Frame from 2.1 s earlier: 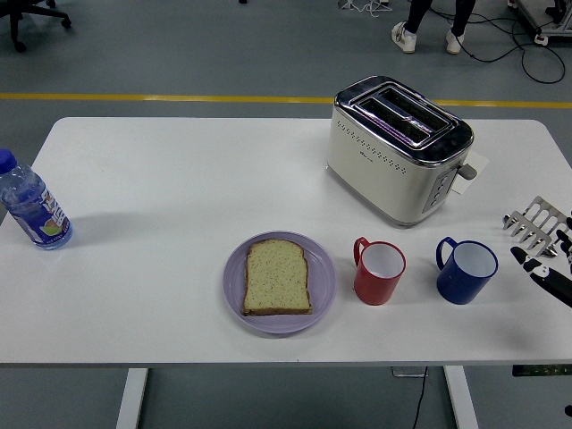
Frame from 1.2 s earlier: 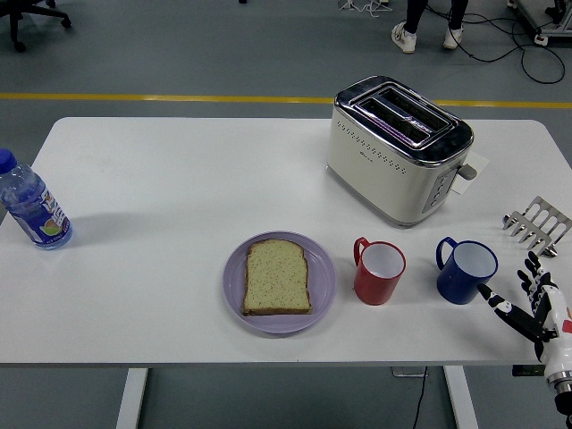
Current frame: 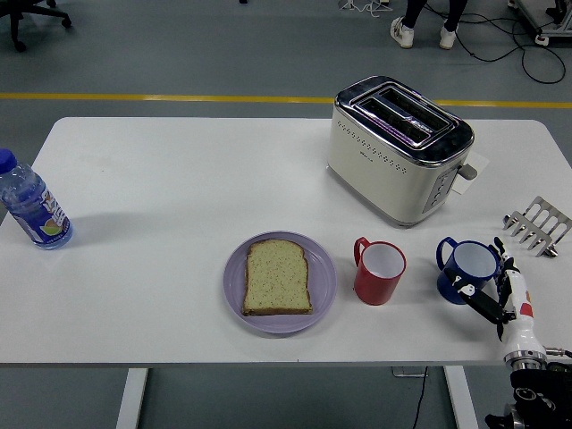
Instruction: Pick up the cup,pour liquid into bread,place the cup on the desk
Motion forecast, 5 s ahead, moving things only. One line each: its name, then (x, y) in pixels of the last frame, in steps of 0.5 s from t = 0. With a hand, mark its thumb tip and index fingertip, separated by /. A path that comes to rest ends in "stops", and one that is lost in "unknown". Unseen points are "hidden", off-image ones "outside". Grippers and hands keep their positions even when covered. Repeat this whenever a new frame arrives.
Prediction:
blue mug: (466, 272) (465, 271) (464, 271) (467, 269) (467, 269) (474, 269) (482, 272) (481, 242) (490, 206) (472, 166) (417, 143)
black and white robot hand: (447, 271)/(497, 239) (441, 266)/(492, 235) (436, 265)/(487, 234) (442, 264)/(491, 237) (442, 264)/(490, 238) (448, 266)/(490, 241) (454, 271)/(492, 249) (451, 242)/(490, 222) (458, 211)/(496, 185) (440, 178)/(474, 143) (394, 166)/(420, 116)

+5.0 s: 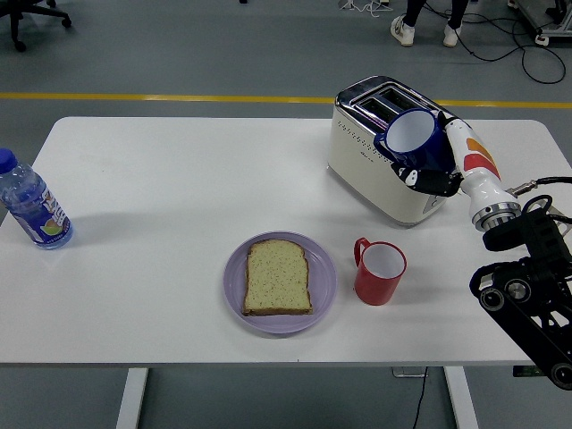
blue mug: (417, 143) (371, 155) (342, 176) (327, 198) (317, 211) (334, 182) (377, 152) (432, 160) (481, 171) (512, 204) (507, 235)
black and white robot hand: (394, 166)/(420, 116) (359, 183)/(367, 128) (343, 202)/(328, 152) (335, 219)/(310, 176) (327, 231)/(300, 190) (334, 207)/(324, 157) (360, 176)/(380, 124) (403, 169)/(439, 134) (448, 178)/(488, 149) (480, 209)/(520, 185) (478, 240)/(515, 217)

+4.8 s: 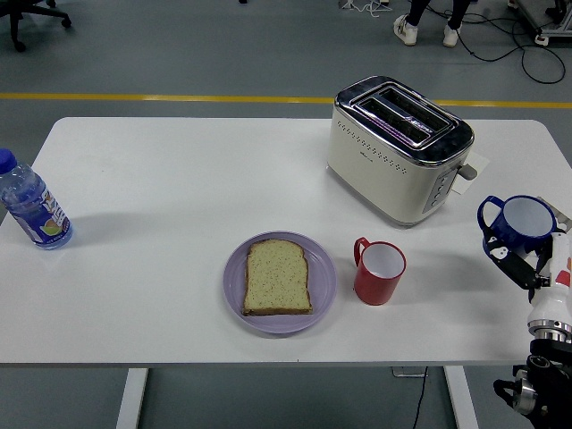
blue mug: (517, 228) (492, 246) (484, 256) (476, 258) (471, 262) (469, 262) (466, 266) stops
black and white robot hand: (487, 232)/(525, 210) (464, 250)/(500, 227) (458, 262)/(493, 234) (449, 265)/(484, 235) (445, 267)/(483, 235) (443, 267)/(483, 229) (441, 263)/(489, 226) (454, 236)/(509, 198) (486, 183)/(539, 149) (556, 181)/(558, 143) (570, 194)/(561, 155)

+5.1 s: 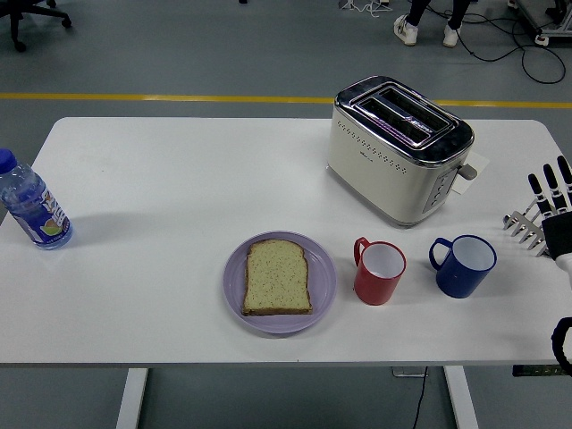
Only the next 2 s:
black and white robot hand: (570, 197)/(561, 158) (570, 210)/(565, 173) (570, 217)/(562, 181) (570, 223)/(564, 187) (570, 225)/(566, 189)

